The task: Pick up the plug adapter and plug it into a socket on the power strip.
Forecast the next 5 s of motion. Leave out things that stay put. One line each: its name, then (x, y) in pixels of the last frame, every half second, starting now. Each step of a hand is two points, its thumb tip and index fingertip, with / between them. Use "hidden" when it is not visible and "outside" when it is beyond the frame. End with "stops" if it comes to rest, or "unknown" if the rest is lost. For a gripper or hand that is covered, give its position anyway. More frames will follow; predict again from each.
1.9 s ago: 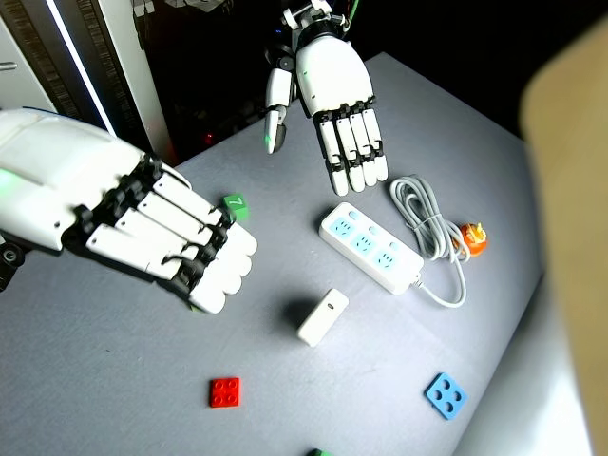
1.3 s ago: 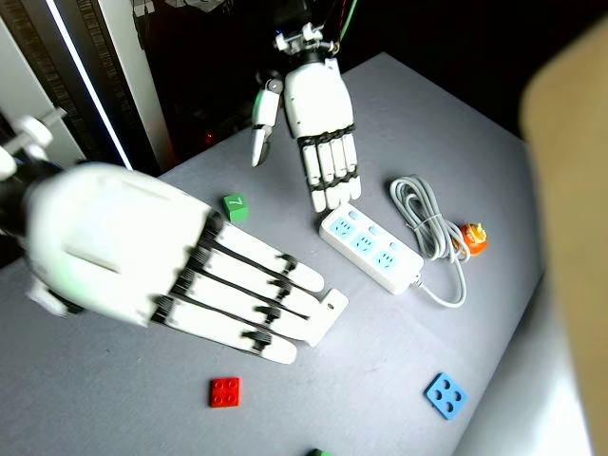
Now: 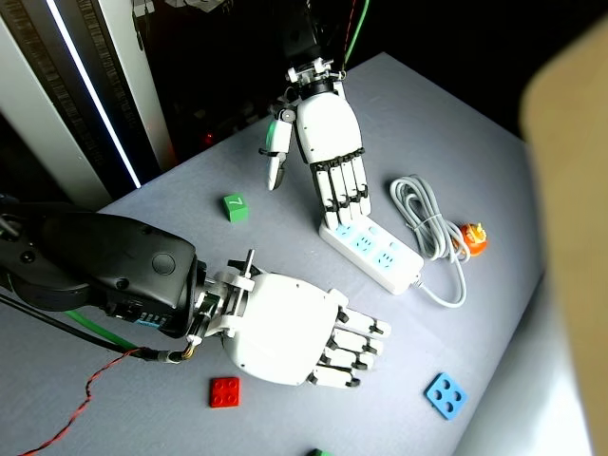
white plug adapter: (322, 317) (322, 317) (322, 317) (322, 317) (322, 317) hidden hidden hidden hidden hidden (371, 256)
left robot hand: (310, 304)/(388, 332) (312, 306)/(384, 334) (313, 309)/(381, 336) (312, 306)/(386, 333) (312, 306)/(362, 329) (314, 298)/(356, 319) (317, 289)/(354, 309) (320, 279)/(352, 298) (333, 267)/(364, 285) (348, 255)/(379, 271) (363, 242)/(394, 257)

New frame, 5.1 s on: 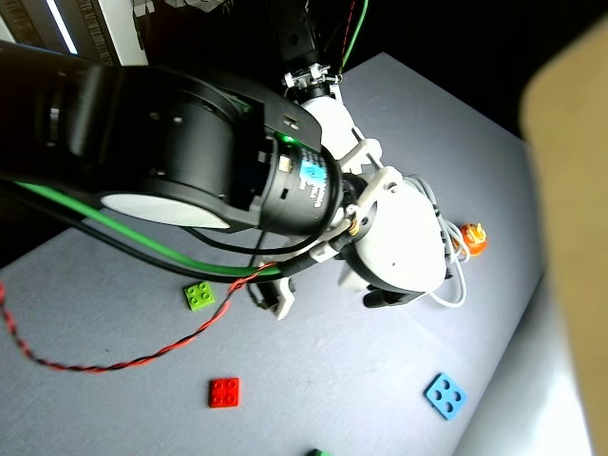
white plug adapter: (371, 256) (402, 252) hidden hidden (389, 256) (396, 276) (406, 253) (407, 248) (409, 247) (401, 251) (399, 254)
left robot hand: (366, 239)/(397, 255) (396, 235)/(425, 251) (403, 231)/(430, 248) (421, 243)/(449, 263) (391, 240)/(420, 257) (391, 259)/(420, 277) (395, 241)/(427, 253) (391, 240)/(427, 247) (392, 240)/(428, 246) (387, 242)/(420, 250) (384, 246)/(418, 253)

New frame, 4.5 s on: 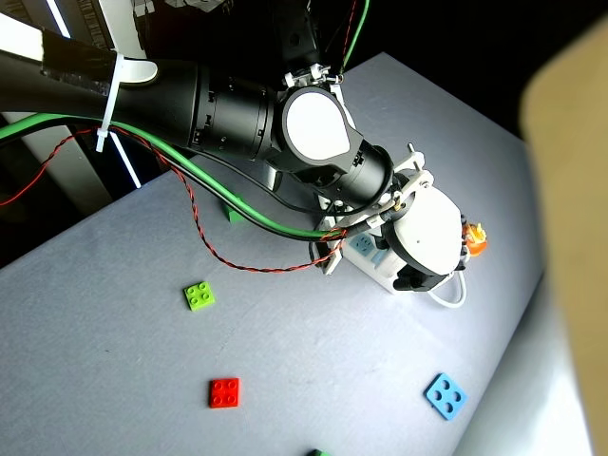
left robot hand: (387, 242)/(420, 250) (384, 246)/(418, 253) (383, 248)/(417, 255) (382, 249)/(416, 256) (381, 249)/(415, 256) (379, 248)/(414, 255) (377, 248)/(413, 255) (377, 249)/(413, 256) (376, 250)/(413, 257) (376, 251)/(415, 259) (374, 250)/(425, 263)

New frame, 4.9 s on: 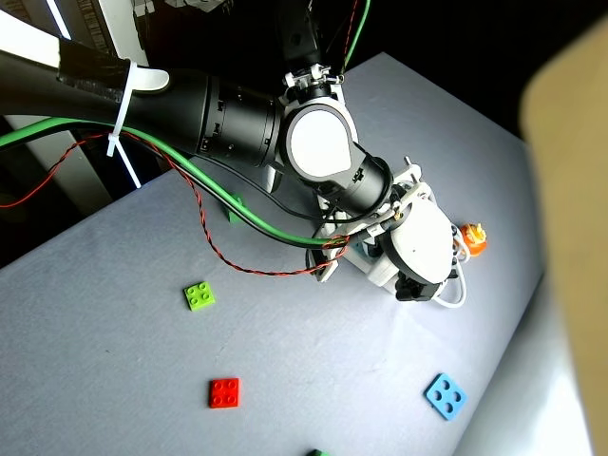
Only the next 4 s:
left robot hand: (374, 251)/(422, 263) (372, 245)/(436, 260) (370, 240)/(450, 258) (360, 230)/(456, 247) (322, 224)/(412, 246) (268, 218)/(349, 249) (239, 215)/(322, 269) (228, 222)/(311, 280) (226, 209)/(295, 260)
right robot hand: (270, 192)/(333, 231) (268, 188)/(334, 229) (266, 183)/(336, 227) (271, 177)/(339, 223) (287, 168)/(348, 212) (310, 149)/(375, 203) (322, 130)/(405, 195) (323, 128)/(403, 192) (328, 130)/(385, 139)

